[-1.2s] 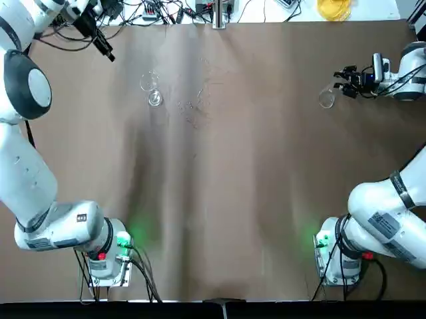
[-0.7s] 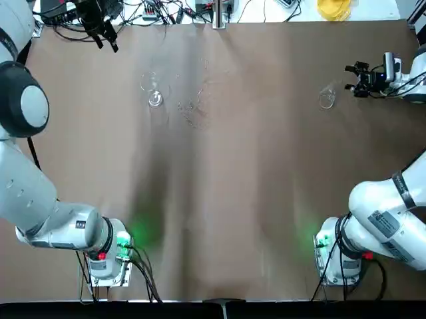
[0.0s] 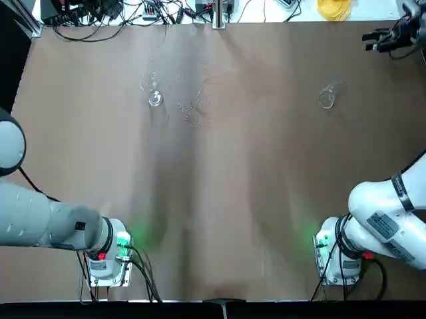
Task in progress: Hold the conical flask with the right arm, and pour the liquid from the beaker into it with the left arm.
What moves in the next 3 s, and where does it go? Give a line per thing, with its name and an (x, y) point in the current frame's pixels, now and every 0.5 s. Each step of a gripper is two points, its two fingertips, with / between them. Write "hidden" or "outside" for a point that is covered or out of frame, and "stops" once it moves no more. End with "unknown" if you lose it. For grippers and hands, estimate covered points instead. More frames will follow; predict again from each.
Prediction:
left gripper: (75, 27)/(95, 25) (75, 29)/(99, 26) (77, 29)/(102, 27) stops
right gripper: (363, 38)/(366, 48) (362, 25)/(364, 32) (350, 20)/(357, 20) (341, 14)/(355, 14) (344, 12)/(364, 13) (350, 13)/(371, 14) (342, 16)/(365, 14)

